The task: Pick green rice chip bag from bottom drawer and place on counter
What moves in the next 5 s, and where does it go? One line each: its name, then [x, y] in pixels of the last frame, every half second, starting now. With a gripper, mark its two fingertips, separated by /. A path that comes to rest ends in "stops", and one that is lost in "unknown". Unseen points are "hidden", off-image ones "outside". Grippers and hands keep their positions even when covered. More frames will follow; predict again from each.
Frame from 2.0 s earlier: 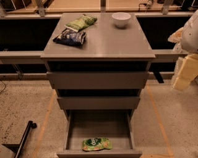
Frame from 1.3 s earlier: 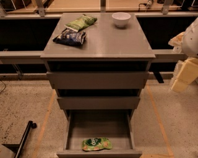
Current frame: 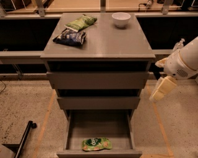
robot gripper with cream fingers: [152, 100]/[156, 64] [147, 104]/[153, 70] [142, 110]/[148, 79] [137, 114]/[143, 87] [131, 116]/[137, 92] [126, 118]/[131, 97] [119, 120]/[123, 102] [117, 123]/[121, 106] [117, 125]/[122, 109] [114, 129]/[122, 115] [113, 131]/[122, 119]

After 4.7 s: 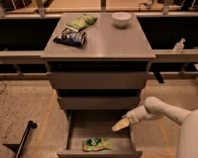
green rice chip bag: [97, 144] [97, 144] [97, 144] [97, 144] [97, 144] [97, 144] [97, 144] [96, 144] [93, 144] [90, 143] [91, 143]
robot gripper with cream fingers: [114, 130]/[123, 117] [112, 131]/[122, 120] [111, 132]/[121, 124] [109, 134]/[119, 127] [108, 135]/[118, 131] [105, 138]/[114, 136] [102, 141]/[111, 141] [99, 144]/[108, 145] [99, 146]/[104, 146] [101, 145]/[102, 146] [102, 143]/[103, 143]

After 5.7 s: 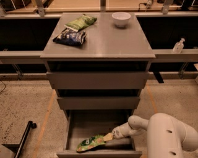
green rice chip bag: [92, 143] [92, 142] [93, 141] [96, 139] [96, 137] [94, 135] [93, 133] [98, 133] [108, 139] [111, 128] [111, 127]
robot gripper with cream fingers: [103, 139]/[104, 139] [103, 138]/[104, 137] [103, 137]/[104, 136] [102, 135]/[102, 134] [100, 133]/[101, 131] [98, 131]/[99, 129] [97, 128]/[98, 127] [100, 123]/[101, 122] [103, 114]/[103, 113] [106, 105]/[106, 103] [108, 100]/[108, 99]

